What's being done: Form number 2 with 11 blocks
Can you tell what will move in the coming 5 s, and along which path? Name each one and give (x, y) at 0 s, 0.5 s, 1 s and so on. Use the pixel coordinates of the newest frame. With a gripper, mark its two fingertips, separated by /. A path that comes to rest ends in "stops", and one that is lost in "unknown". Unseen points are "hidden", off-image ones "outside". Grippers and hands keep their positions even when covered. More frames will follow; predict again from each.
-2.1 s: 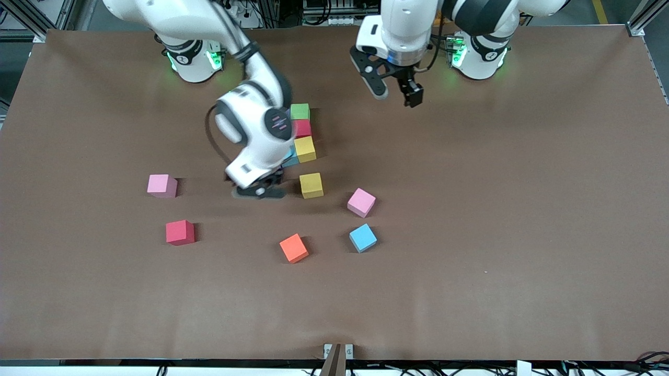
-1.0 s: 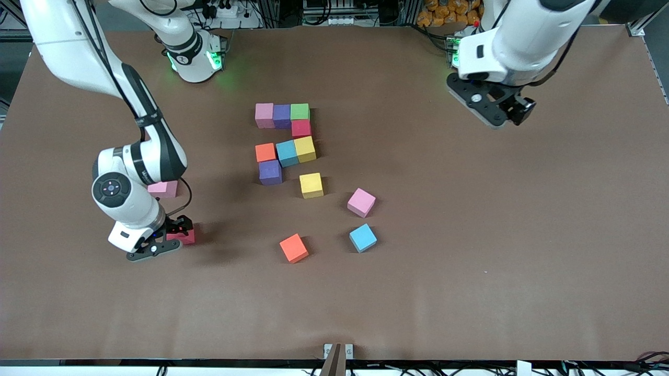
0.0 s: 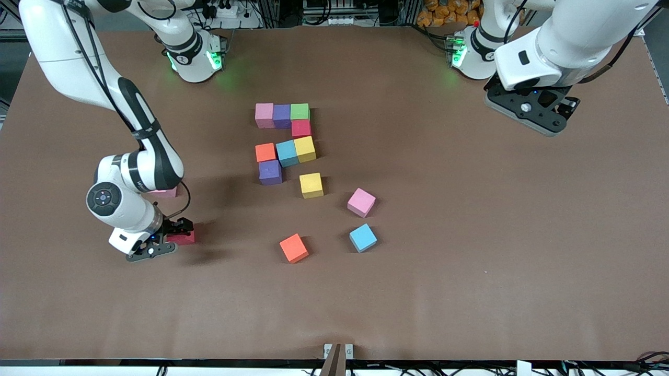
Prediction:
red block: (181, 234) (206, 230) (231, 225) (262, 209) (272, 195) stops
robot's right gripper: (159, 240)/(187, 233) (171, 241)/(190, 236) (208, 236)/(226, 232) (258, 212)/(276, 209) (262, 196)/(279, 193) (261, 194)/(278, 191) (262, 195)/(279, 192) (262, 195)/(279, 192) (257, 194)/(283, 190) stops

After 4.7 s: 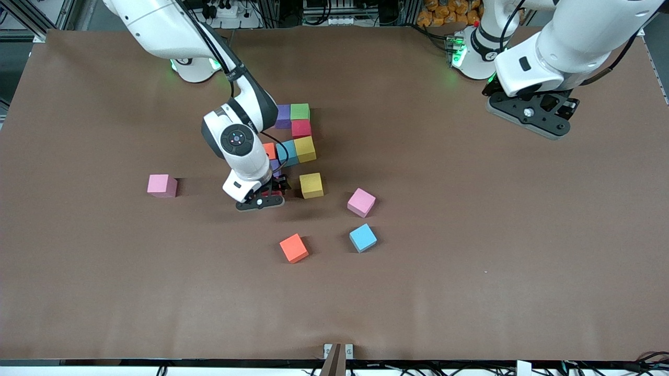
yellow block: (311, 185) (311, 185) (311, 185) (311, 185) (311, 185) (312, 188) (311, 182) (308, 175) (298, 177) (294, 180) (292, 183)
robot's left gripper: (493, 108)/(534, 126) (493, 108)/(534, 126) (492, 107)/(533, 126) (505, 110)/(547, 127) (496, 105)/(536, 124) (487, 101)/(525, 120) (485, 101)/(523, 120) stops
robot's right gripper: (254, 197)/(282, 192) (266, 198)/(295, 192) (293, 181)/(320, 173) (294, 183)/(321, 175) (295, 185)/(320, 178) (301, 188)/(318, 182) (302, 187)/(315, 174) (305, 178)/(306, 162) (294, 183)/(290, 167) (292, 187)/(288, 172) (291, 189)/(287, 173)

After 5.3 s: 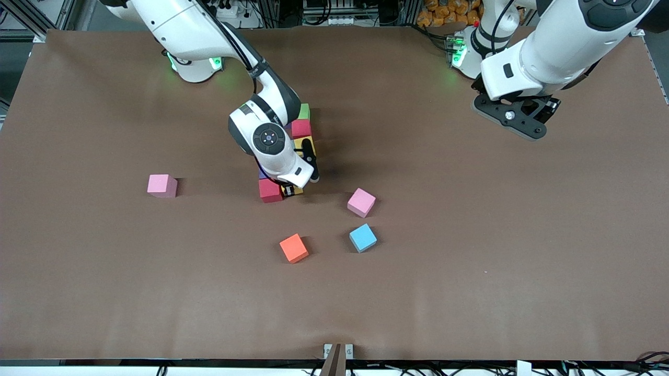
robot's left gripper: (481, 99)/(519, 119) (482, 100)/(520, 119) (482, 100)/(520, 119) (482, 100)/(520, 119) (482, 100)/(520, 119) (483, 100)/(521, 119) (475, 103)/(512, 123) (442, 144)/(476, 163) (390, 171)/(418, 190) (361, 183)/(384, 201) (350, 186)/(371, 204)
robot's right gripper: (290, 190)/(286, 175) (289, 193)/(285, 178) (287, 195)/(283, 180) (287, 196)/(283, 181) (287, 198)/(283, 180) (287, 201)/(281, 176) (285, 196)/(282, 170) (256, 198)/(261, 169) (173, 220)/(193, 195) (112, 212)/(143, 201) (58, 179)/(94, 173)

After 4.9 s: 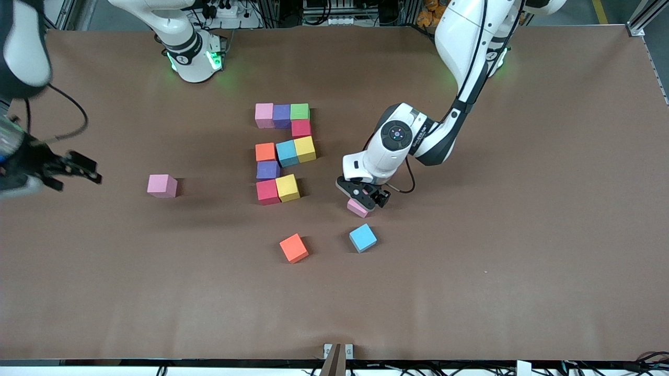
pink block: (362, 203) (362, 203) (362, 203) (362, 203) (359, 204) (348, 205) (333, 199) (323, 192) (313, 186) (308, 183) (308, 183)
robot's left gripper: (349, 186)/(371, 203) (353, 190)/(375, 208) (352, 192)/(373, 209) (351, 193)/(372, 210) (352, 196)/(366, 208) (343, 198)/(354, 212) (330, 187)/(334, 203) (317, 183)/(317, 199) (311, 177)/(311, 193) (309, 171)/(309, 187) (309, 171)/(308, 187)
robot's right gripper: (63, 186)/(99, 179) (38, 154)/(76, 150) (17, 142)/(61, 139) (32, 147)/(75, 145) (34, 142)/(76, 140) (30, 141)/(72, 140) (10, 140)/(52, 142) (6, 147)/(49, 148) (8, 149)/(50, 150) stops

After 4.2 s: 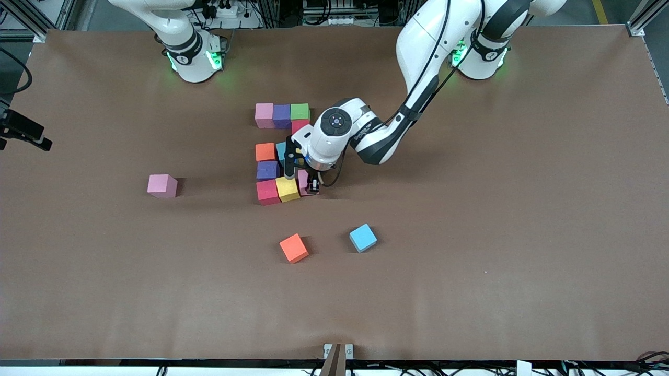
robot's left gripper: (308, 173)/(308, 189) (309, 171)/(309, 187) (309, 171)/(308, 187) (308, 174)/(308, 190) (308, 175)/(307, 191) (307, 174)/(307, 191) (307, 169)/(306, 194) (304, 166)/(303, 192) (318, 144)/(317, 173) (378, 165)/(389, 198) (449, 171)/(472, 204)

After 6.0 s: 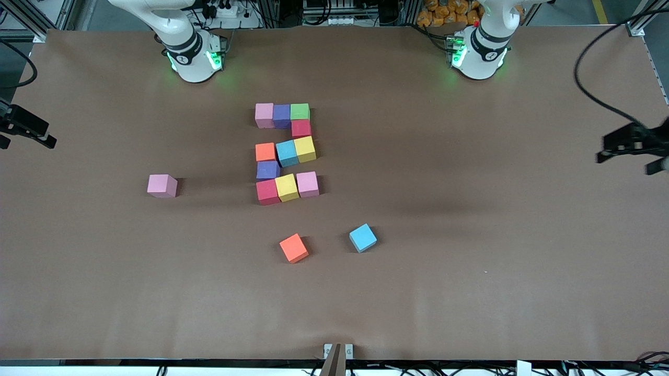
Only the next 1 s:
robot's left gripper: (597, 160)/(643, 171) (597, 158)/(643, 166) (599, 139)/(649, 142)

